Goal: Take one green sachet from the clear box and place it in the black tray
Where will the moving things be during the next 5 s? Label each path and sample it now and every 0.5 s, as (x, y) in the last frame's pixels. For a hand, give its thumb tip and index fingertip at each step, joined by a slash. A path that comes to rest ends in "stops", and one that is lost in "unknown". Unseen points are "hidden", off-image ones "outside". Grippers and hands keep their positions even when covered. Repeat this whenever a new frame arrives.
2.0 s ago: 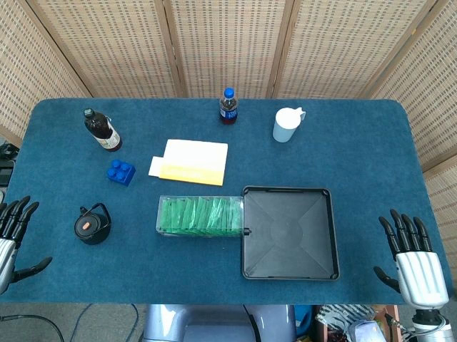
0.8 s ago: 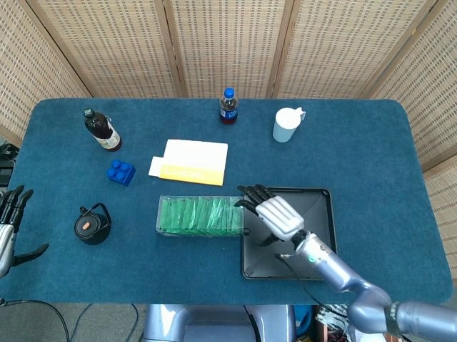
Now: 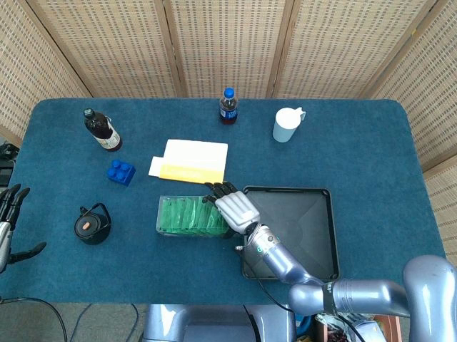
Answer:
clear hinged box lid: (200, 214) (199, 213) (197, 208) (195, 194) (194, 186) (195, 184) (196, 180) stops
left robot hand: (46, 244)/(29, 189) (46, 244)/(29, 189) (46, 243)/(29, 188) (46, 243)/(29, 188) (46, 242)/(29, 187) (46, 242)/(28, 187) (47, 242)/(30, 187) (48, 243)/(33, 188) (51, 243)/(36, 189) stops
right robot hand: (224, 237)/(204, 202) (222, 235)/(202, 200) (218, 223)/(203, 197) (218, 197)/(208, 180) (220, 182)/(215, 171) (219, 185)/(214, 172) (211, 203)/(197, 180) (210, 215)/(195, 191) (222, 219)/(209, 200) (231, 224)/(218, 208) (230, 224)/(218, 209)

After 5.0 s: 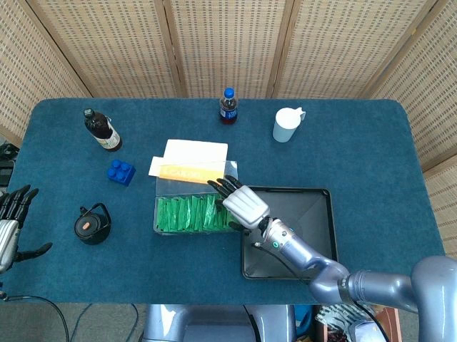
green sachet: (224, 212) (224, 212) (224, 212) (224, 212) (224, 212) (224, 212) (224, 212) (225, 210) (237, 203) (274, 204) (305, 222)
right robot hand: (230, 224)/(218, 209) (229, 222)/(219, 209) (231, 217)/(222, 203) (231, 215)/(223, 203) (231, 213)/(224, 204) (228, 209)/(223, 203) (227, 208)/(223, 203) (229, 207)/(224, 200) (245, 198)/(240, 192) (282, 200)/(279, 194) (315, 220)/(311, 206)

